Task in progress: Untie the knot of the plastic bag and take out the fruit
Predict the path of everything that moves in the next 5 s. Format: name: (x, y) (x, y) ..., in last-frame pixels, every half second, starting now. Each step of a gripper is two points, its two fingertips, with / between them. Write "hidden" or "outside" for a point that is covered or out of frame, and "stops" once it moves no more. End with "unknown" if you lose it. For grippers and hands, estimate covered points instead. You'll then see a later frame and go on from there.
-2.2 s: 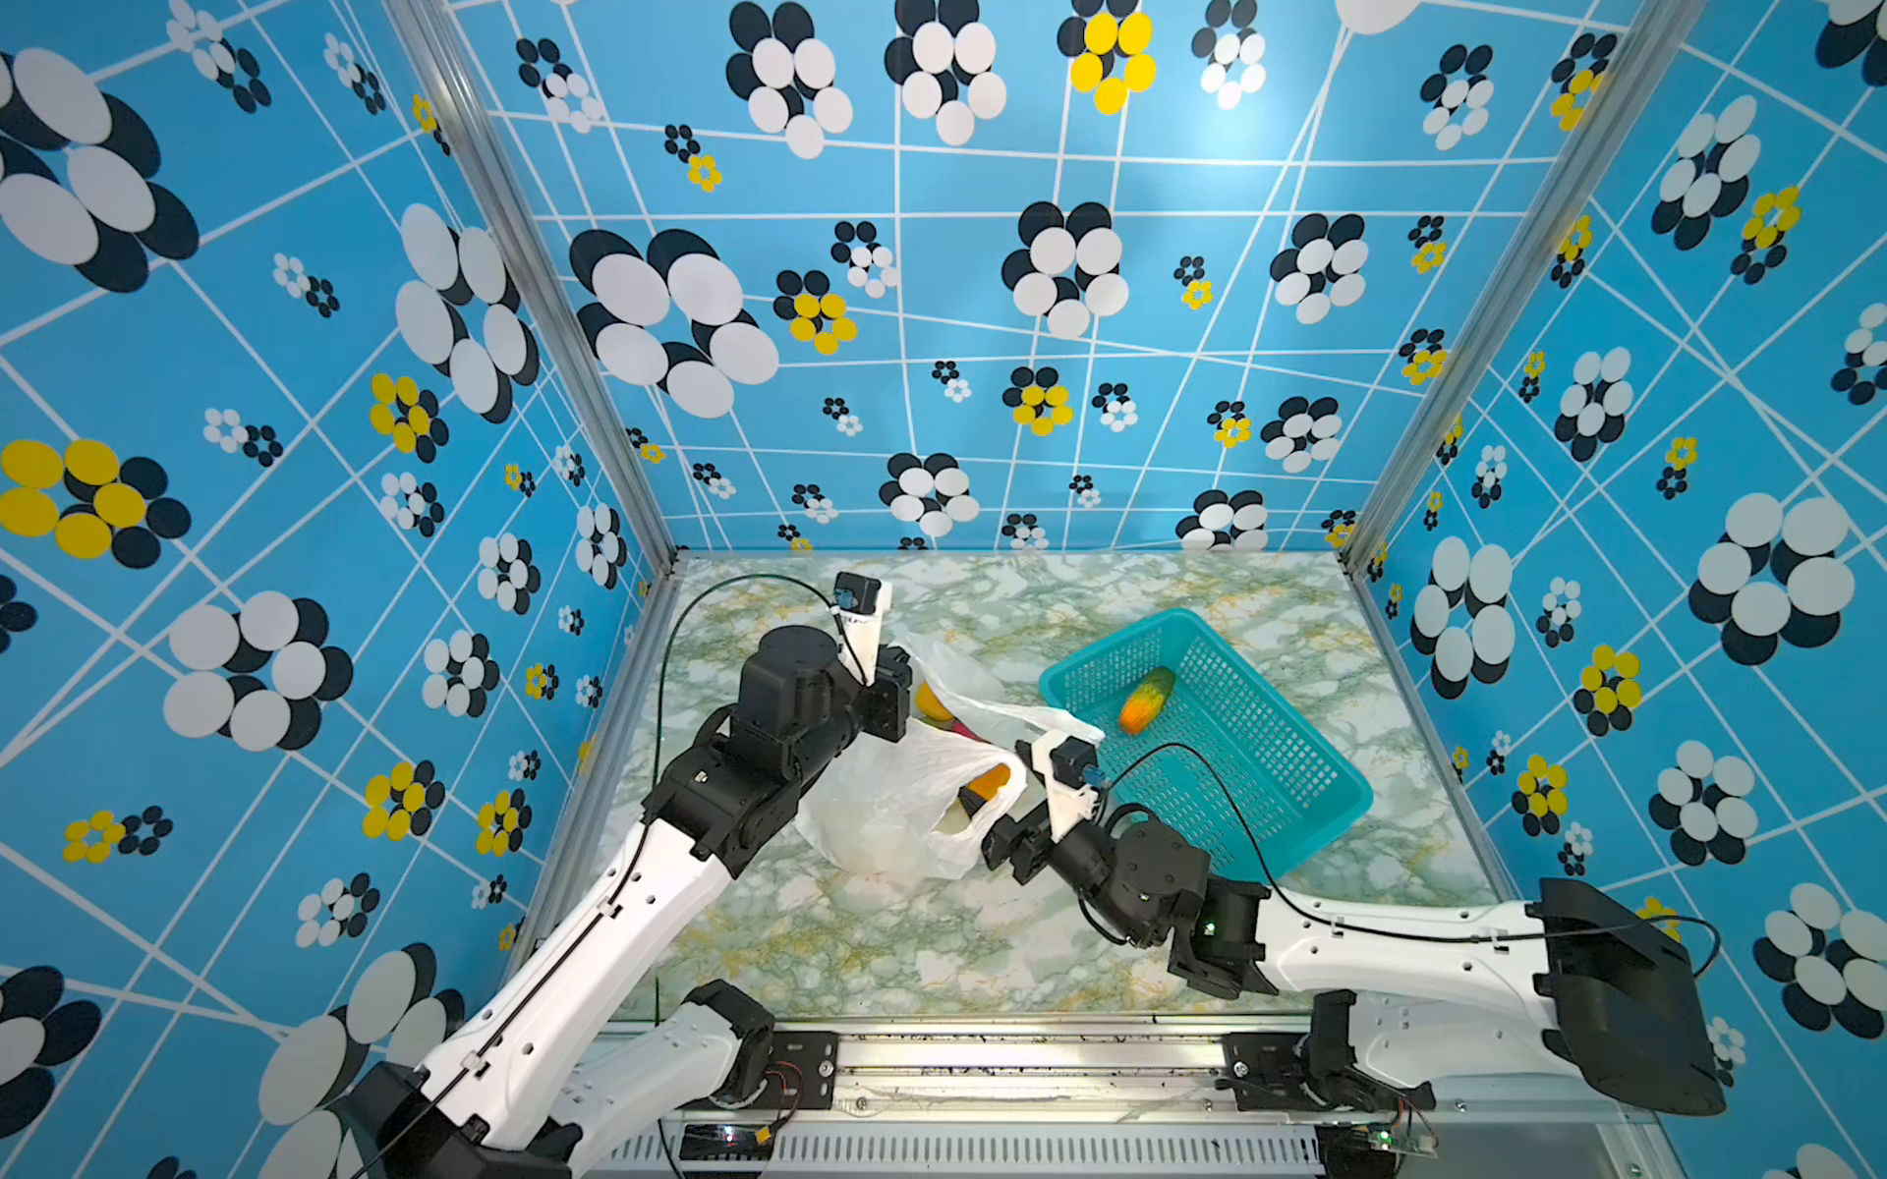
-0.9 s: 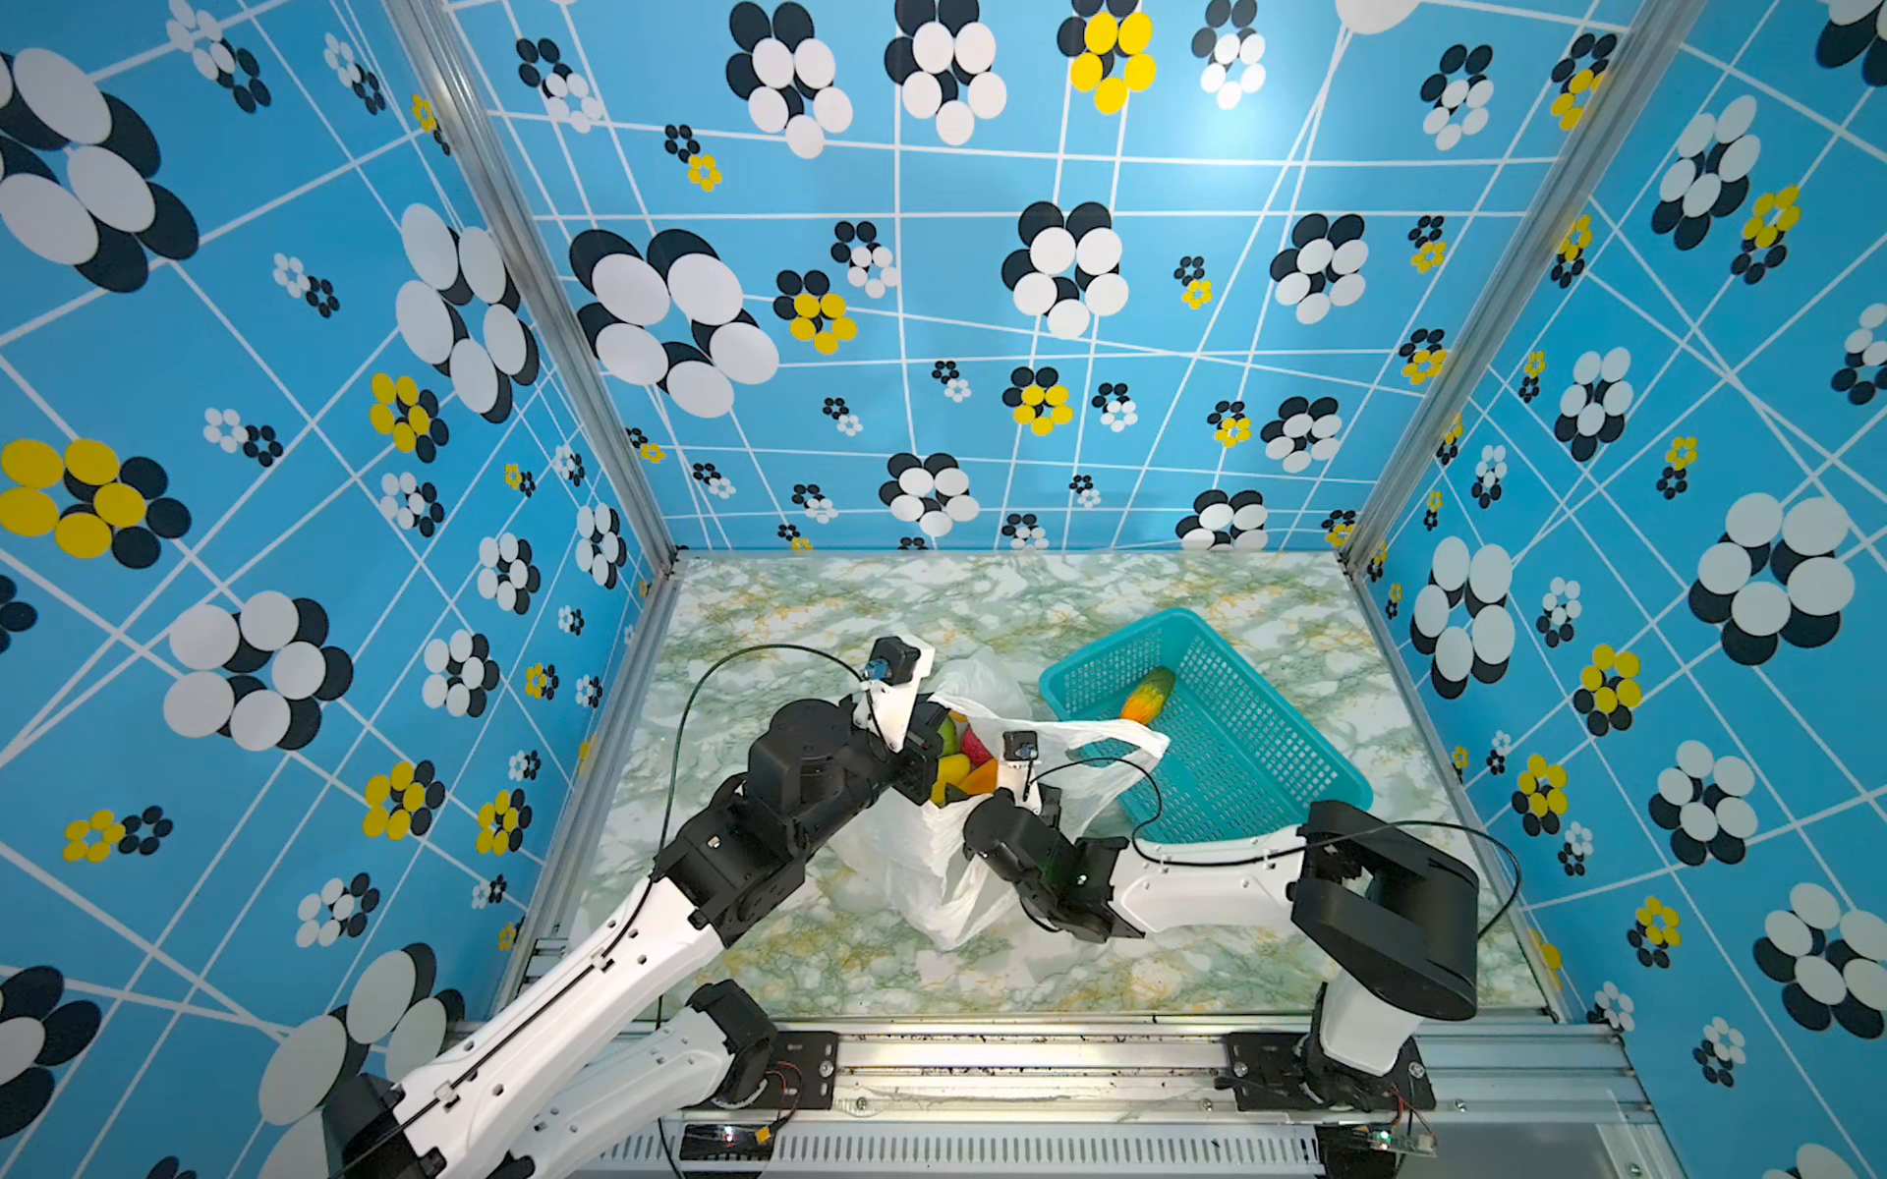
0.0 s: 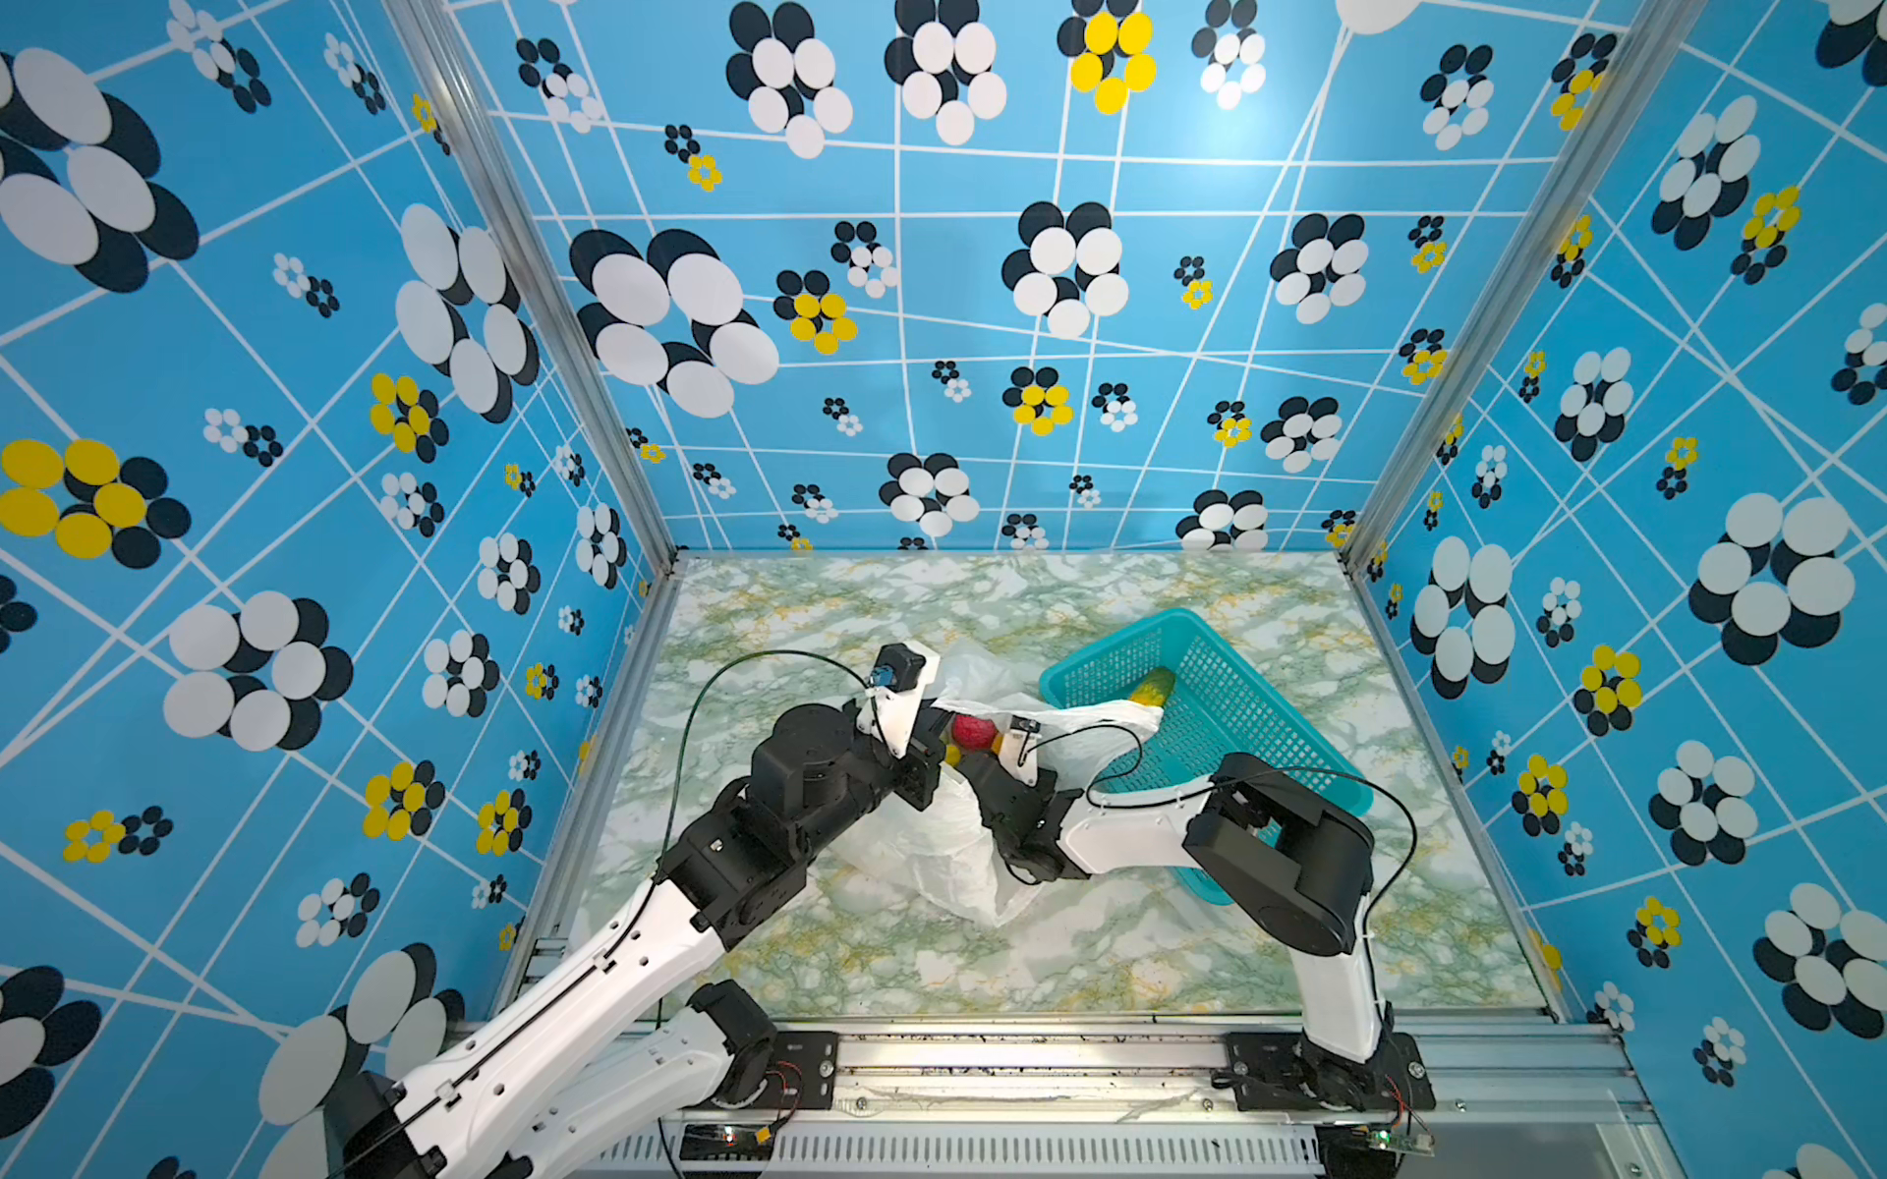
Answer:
long orange fruit: hidden (1021, 757) (1096, 763) (1171, 769) (1250, 734) (1188, 743) (1171, 737) stops
robot's right gripper: (968, 760)/(1023, 770) (984, 769)/(1013, 770) (996, 786)/(1020, 774) (1144, 772)/(1168, 759) (1231, 736)/(1262, 743) (1173, 724)/(1196, 733) (1150, 712)/(1198, 733) (1183, 686)/(1231, 704) (1077, 787)/(1100, 766) (1018, 841)/(1040, 810) (1060, 871)/(1071, 850)

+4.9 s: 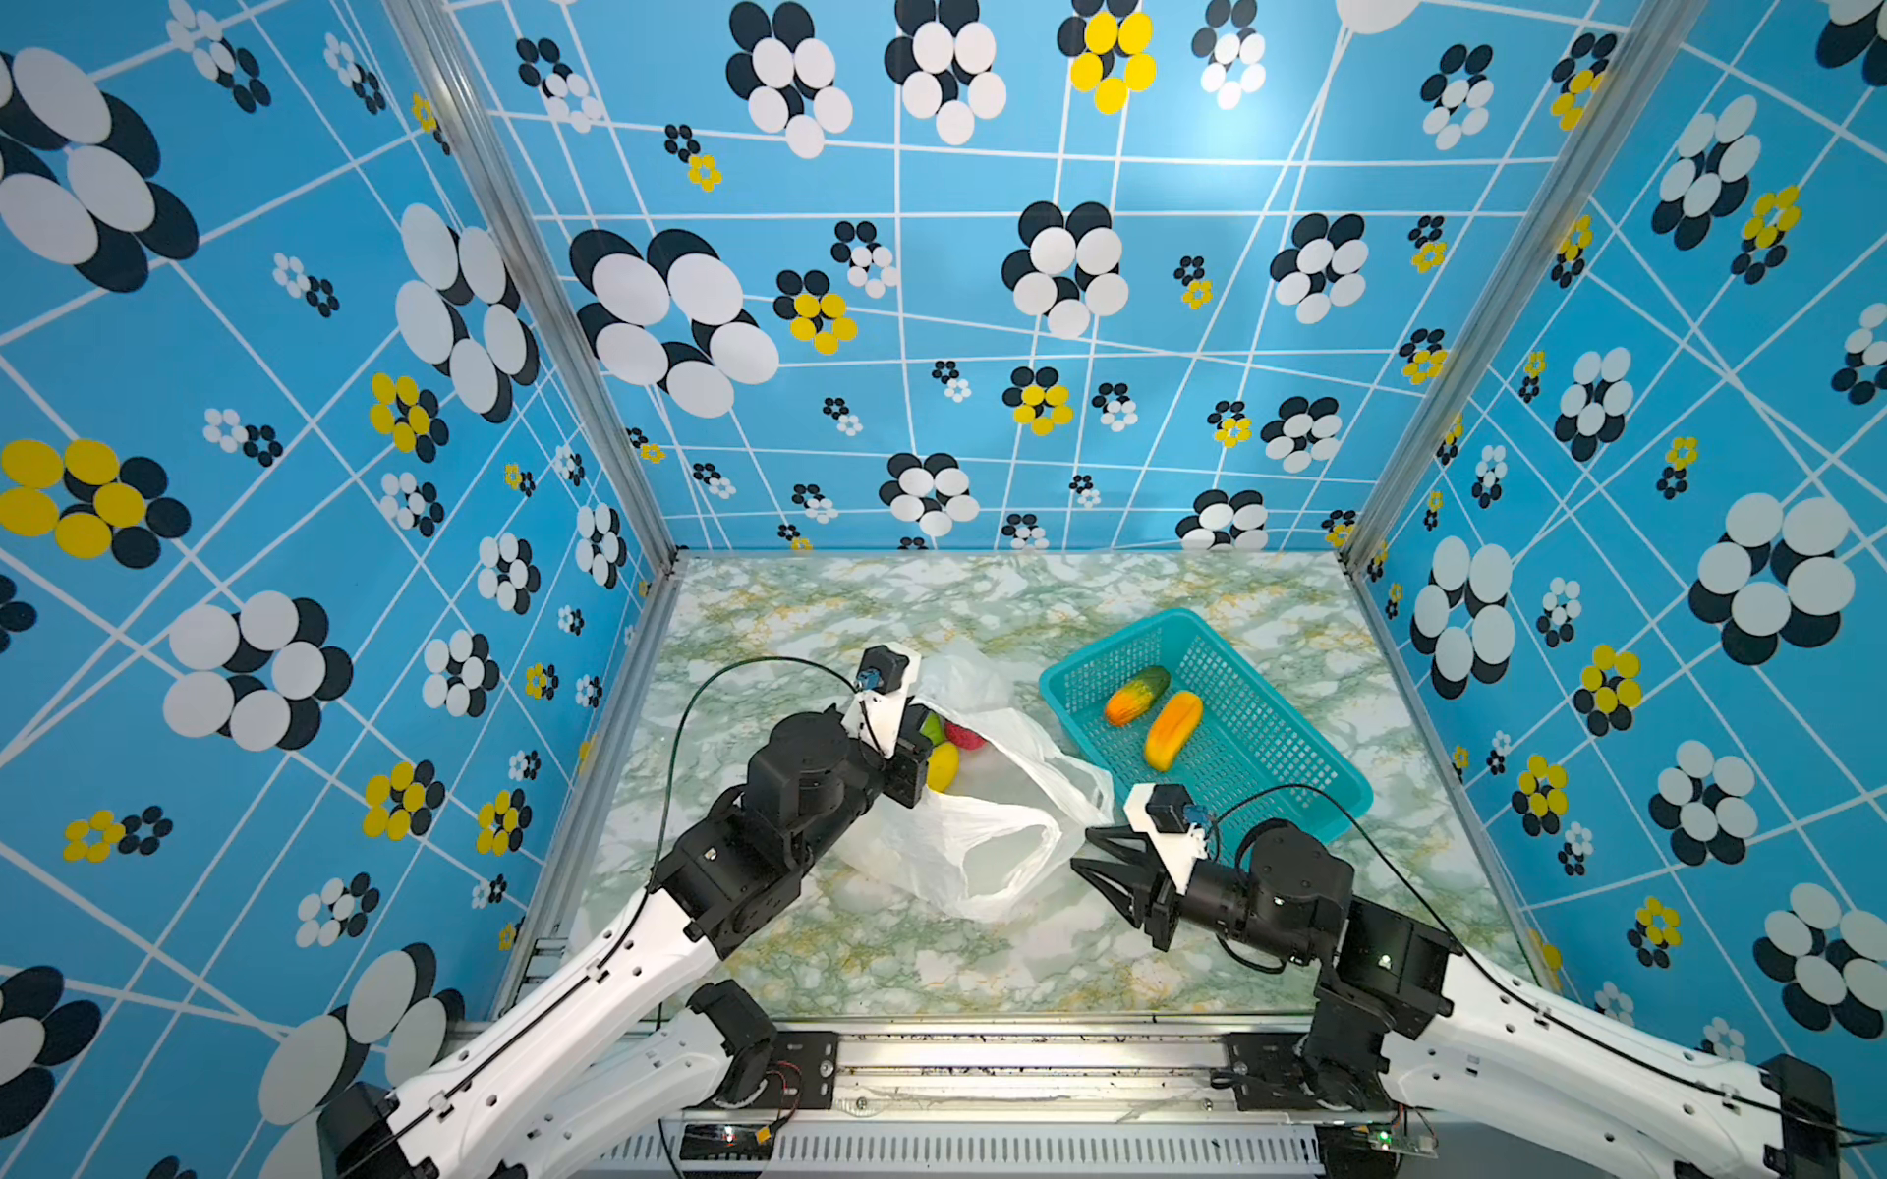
white plastic bag: (964, 790) (955, 793) (935, 802) (939, 799) (943, 796) (939, 796) (947, 796) (942, 801) (950, 798) (973, 808) (991, 819)
round green fruit: (923, 728) (923, 728) (923, 728) (926, 729) (928, 731) (926, 731) (931, 733) (934, 720) (954, 758) (1008, 787) (1050, 797)
yellow mango: (938, 766) (940, 769) (940, 787) hidden hidden hidden hidden hidden (961, 870) (1010, 881) (1046, 891)
round red fruit: (961, 731) (955, 734) (964, 769) hidden hidden hidden hidden hidden (1017, 769) (1016, 796) (1012, 819)
robot's right gripper: (1072, 863)/(1085, 837) (1011, 855)/(1021, 843) (861, 890)/(900, 844) (875, 831)/(939, 800) (905, 757)/(973, 761) (883, 744)/(926, 755) (902, 747)/(925, 752) (908, 740)/(935, 735) (942, 799)/(966, 779) (1035, 821)/(1055, 792) (978, 805)/(1003, 782)

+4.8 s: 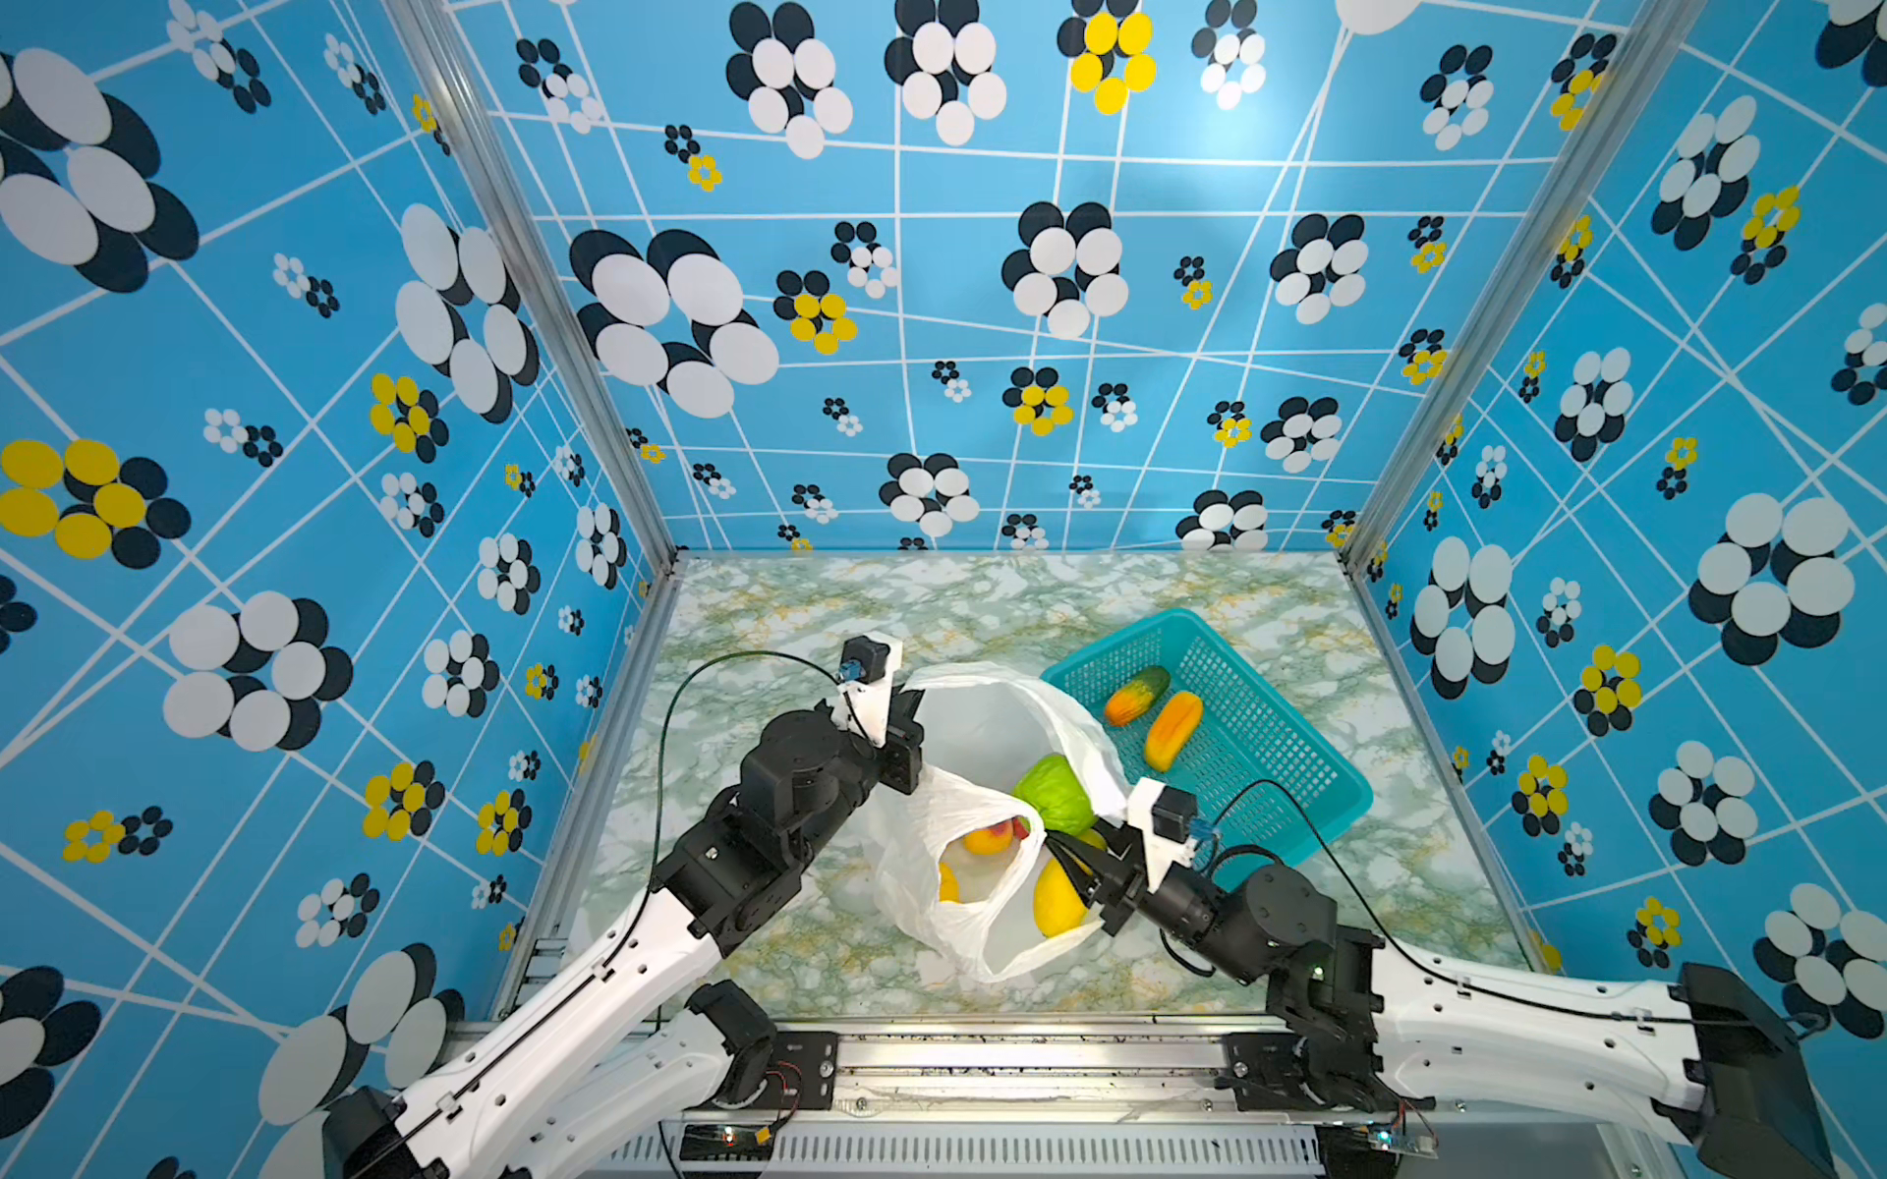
white plastic bag: (991, 819) (992, 818) (993, 817) (994, 817) (995, 820) (997, 822) (997, 824) (997, 822) (997, 822) (988, 802) (963, 760)
round green fruit: (1053, 796) (1045, 798) (1038, 800) (1032, 802) hidden hidden hidden hidden (1232, 755) stops
yellow mango: (1058, 893) (1027, 887) (995, 880) (971, 875) (976, 871) (982, 867) (982, 867) (982, 867) (982, 867) (991, 843) (951, 814)
round red fruit: (1014, 822) (1008, 814) (1002, 806) (999, 799) (1011, 800) (1023, 802) (1024, 802) (1026, 802) (1029, 802) (1023, 802) (980, 785)
yellow-red peach: (988, 837) (983, 823) (979, 810) (976, 799) (979, 799) (982, 799) (982, 799) (982, 799) (982, 799) (982, 814) (939, 796)
robot's left gripper: (922, 685)/(923, 685) (929, 689)/(930, 689) (929, 689)/(930, 689) (924, 686)/(925, 686) (920, 684)/(922, 684) (919, 684)/(920, 684) (914, 684)/(915, 685) (918, 686)/(920, 687) (918, 685)/(919, 685) (924, 652)/(926, 653) (931, 594)/(932, 594)
robot's right gripper: (1041, 828)/(1062, 799) (937, 799)/(964, 781) (965, 774)/(993, 757) (1066, 842)/(1082, 806) (1256, 746)/(1292, 744) (1246, 757)/(1277, 767) (1214, 764)/(1242, 774) (1212, 729)/(1265, 745) (1176, 793)/(1189, 776) (1087, 883)/(1091, 867) (1001, 870)/(1008, 860)

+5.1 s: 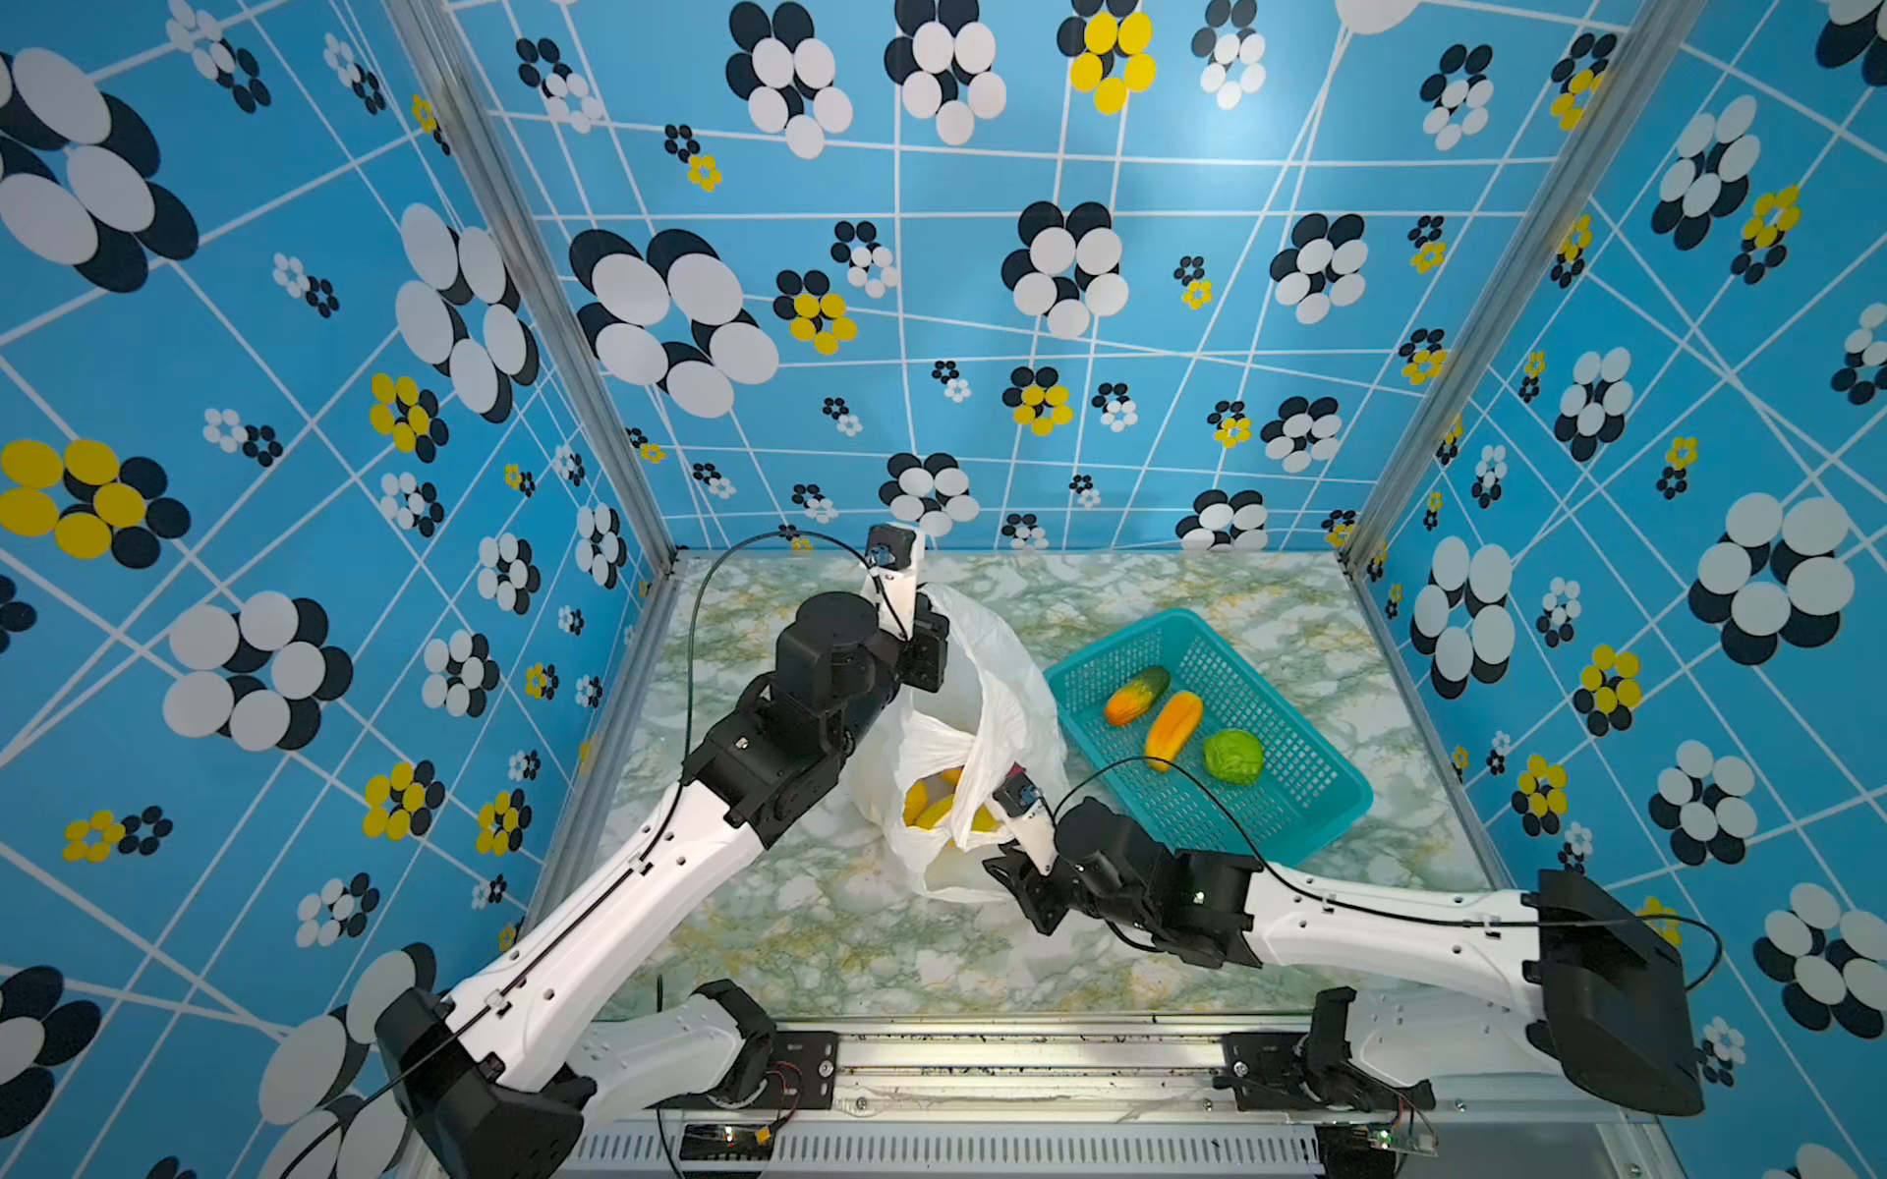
yellow mango: (940, 808) (947, 769) (967, 758) (962, 750) (964, 752) (1013, 764) (1129, 762) (1241, 768) (1271, 822) stops
round red fruit: (970, 781) (988, 725) stops
yellow-red peach: (929, 793) (952, 740) (958, 728) hidden hidden (947, 728) stops
robot's left gripper: (932, 589)/(934, 589) (938, 674)/(939, 674) (951, 679)/(952, 680) (954, 680)/(956, 681) (952, 682)/(953, 683) (945, 679)/(946, 679) stops
robot's right gripper: (985, 865)/(1001, 848) (963, 840)/(1003, 809) (941, 784)/(1005, 783) (925, 760)/(984, 778) (954, 767)/(981, 775) (997, 753)/(1018, 752) (1105, 757)/(1122, 749) (1238, 748)/(1262, 753) (1275, 783)/(1302, 796) (1255, 779)/(1303, 803) (1266, 752)/(1303, 771)

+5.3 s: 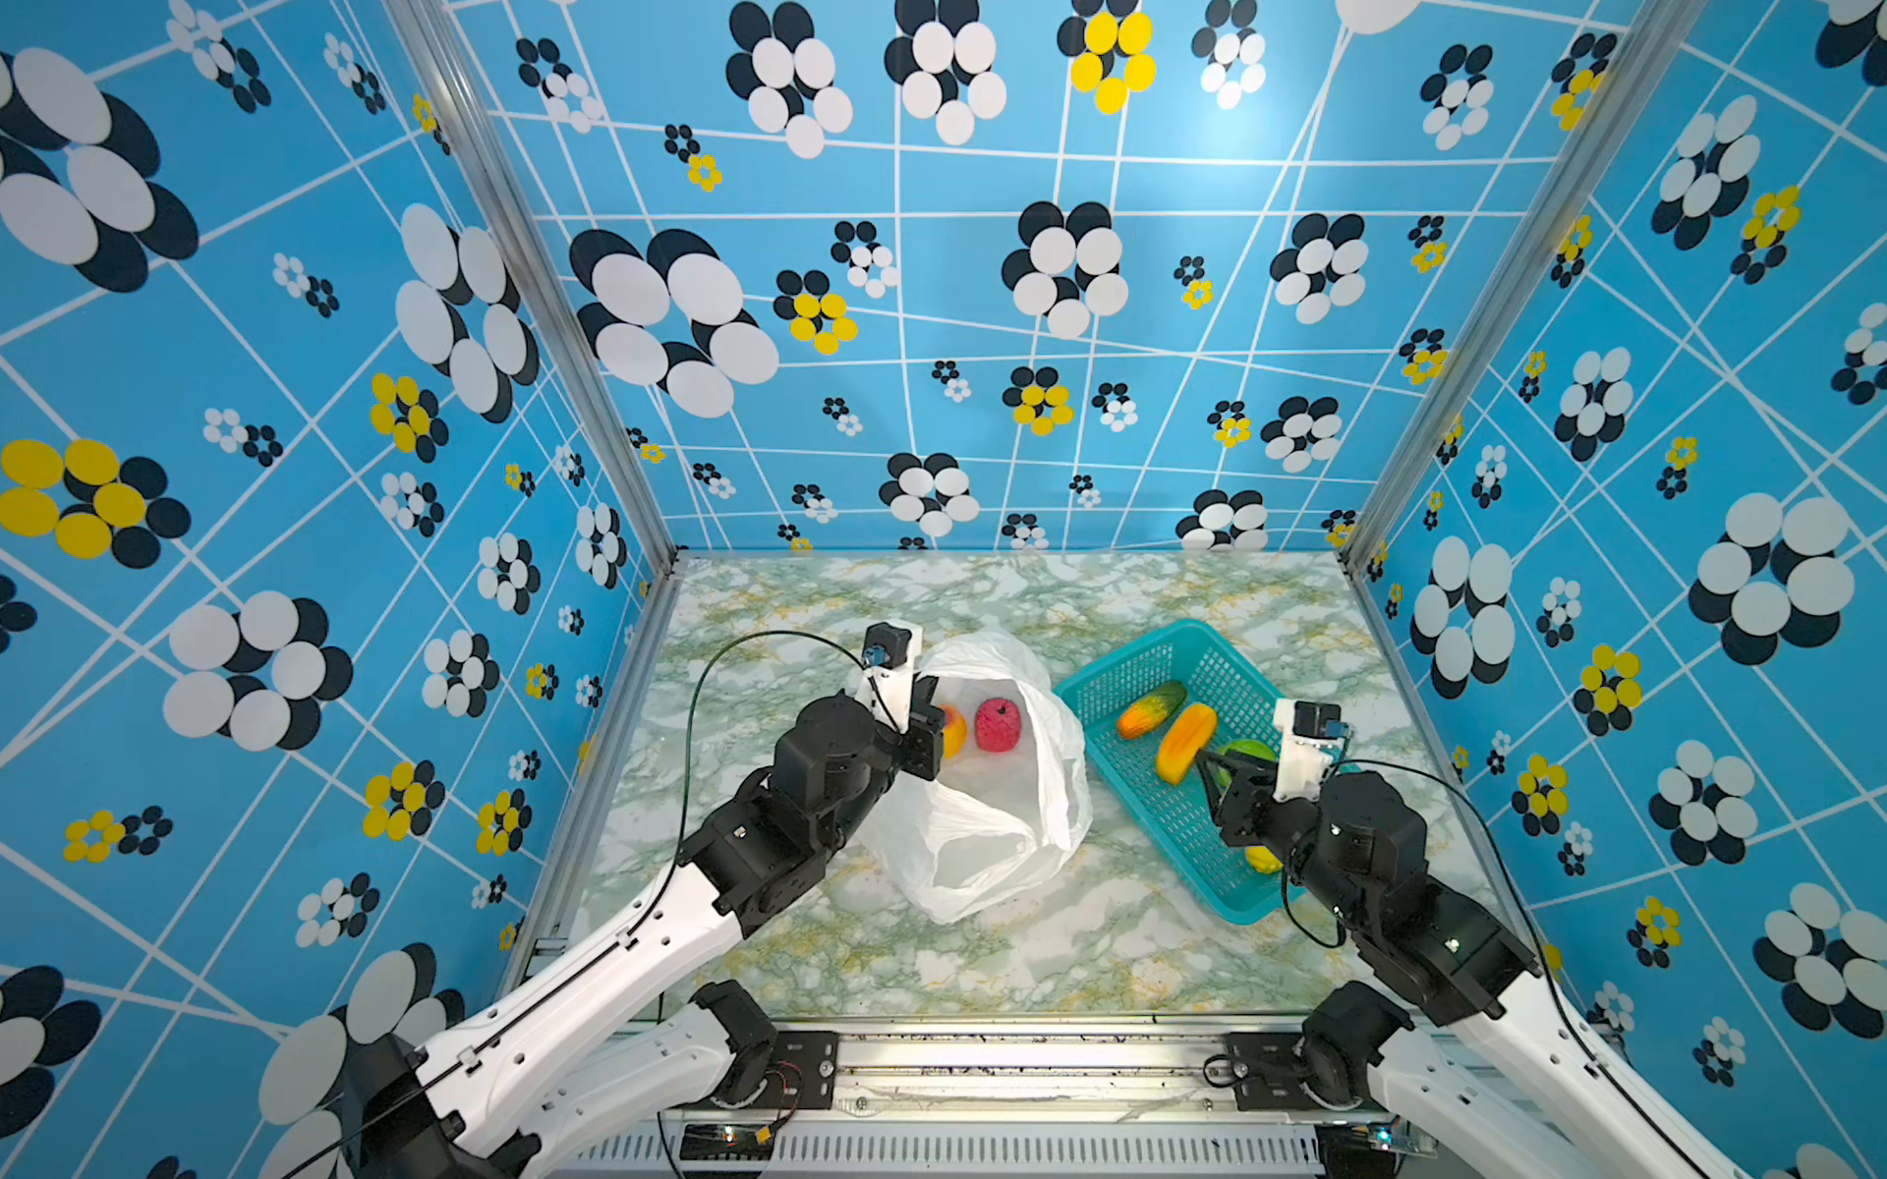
round red fruit: (997, 722) (997, 722) (996, 722) (989, 720) (982, 716) (980, 717) (973, 719) hidden hidden (997, 722) (1082, 728)
robot's right gripper: (1198, 755)/(1224, 755) (1067, 857)/(1083, 835) (1019, 884)/(1031, 866) (984, 826)/(1032, 794) (921, 861)/(968, 813) (942, 795)/(1009, 760) (964, 740)/(1035, 727) (962, 703)/(1026, 698) (980, 716)/(1013, 709) (975, 758)/(1008, 743) (1161, 721)/(1197, 718)

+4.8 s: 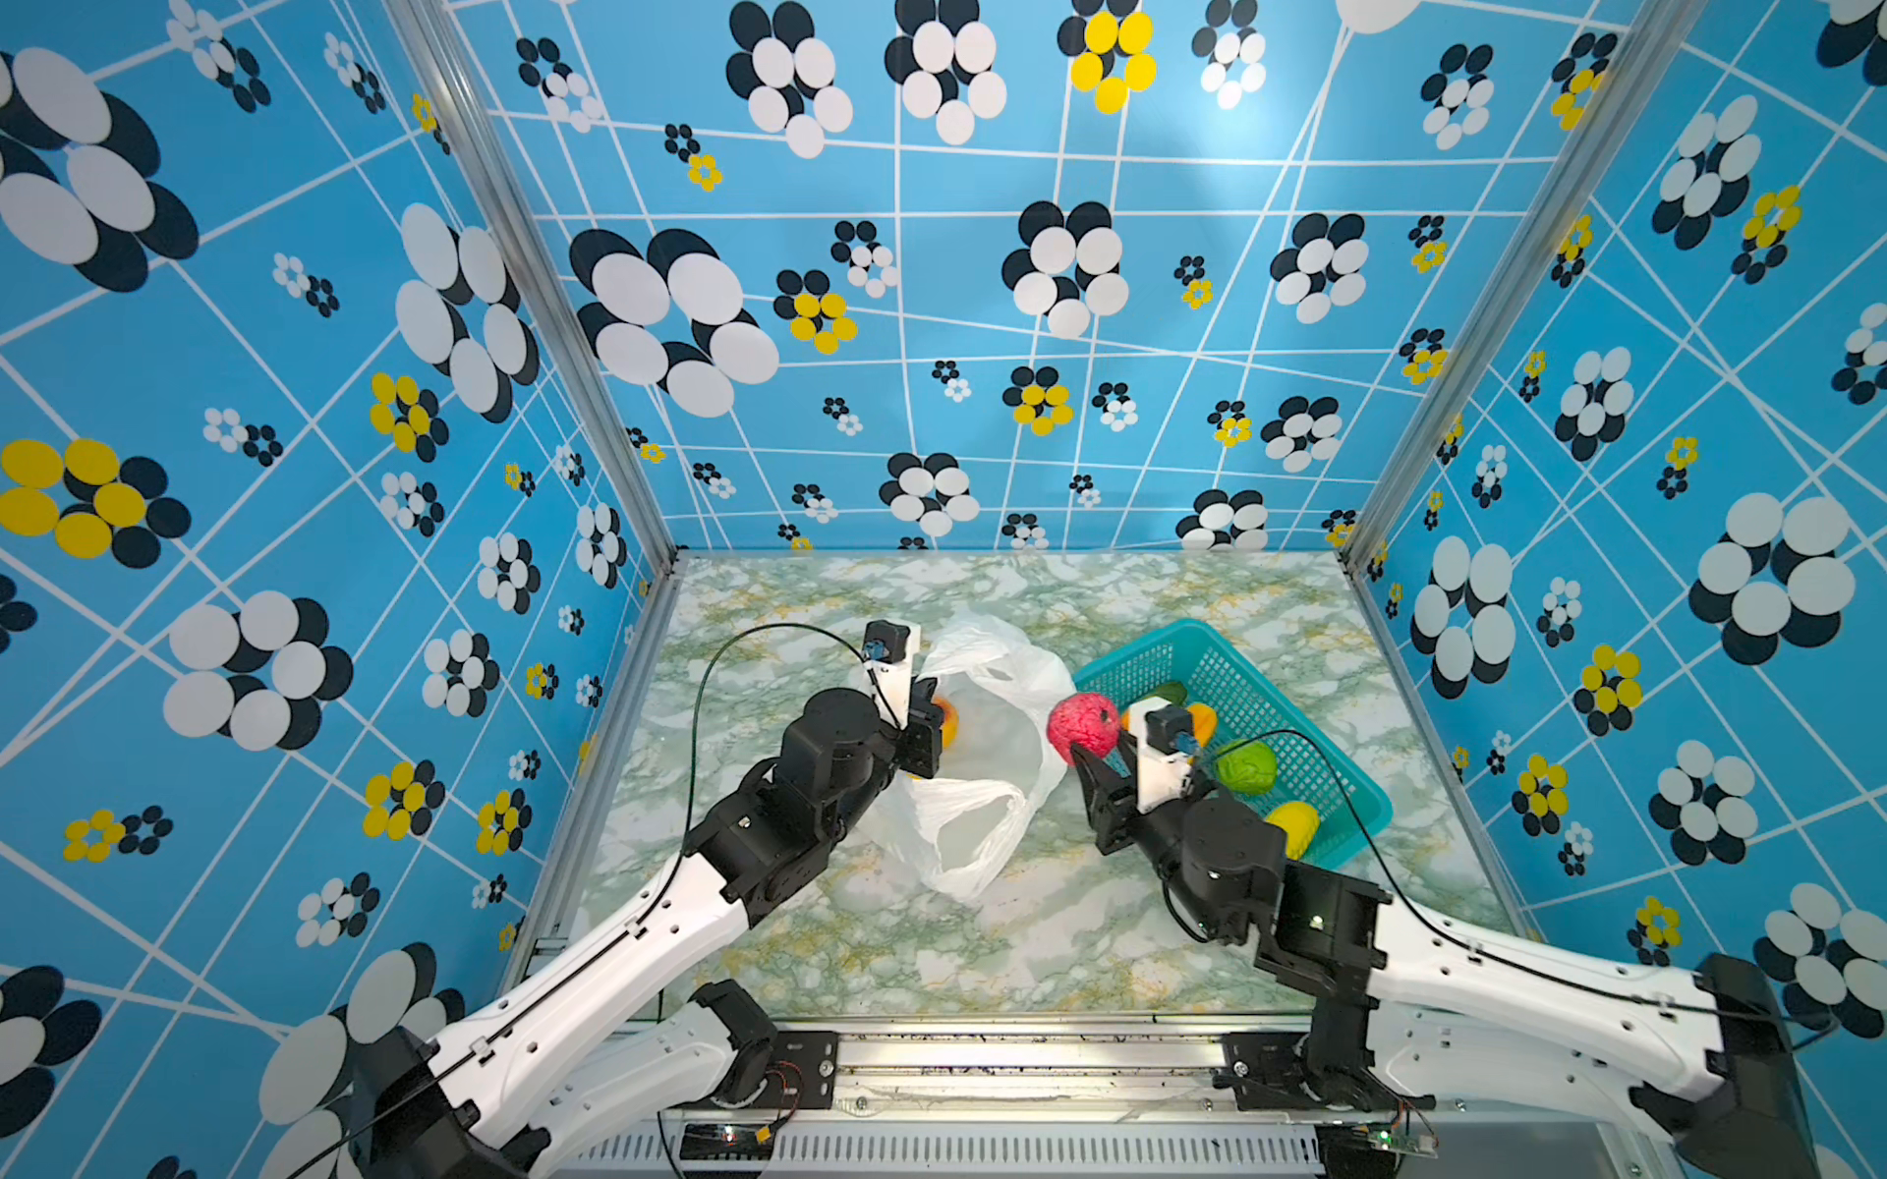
round red fruit: (1082, 728) hidden (1209, 793) hidden hidden (1203, 799) hidden hidden hidden (1200, 802) (1200, 802)
yellow-red peach: (938, 722) (938, 722) (938, 722) (938, 722) (938, 722) (926, 739) (900, 776) hidden hidden hidden (994, 743)
robot's right gripper: (1074, 746)/(1109, 734) (1229, 749)/(1265, 757) (1195, 793)/(1233, 806) (1194, 762)/(1235, 770) (1037, 815)/(1061, 803) (891, 808)/(933, 791) (890, 736)/(954, 736) (912, 727)/(968, 729) (895, 718)/(949, 713) (918, 739)/(955, 729) (951, 748)/(991, 733)

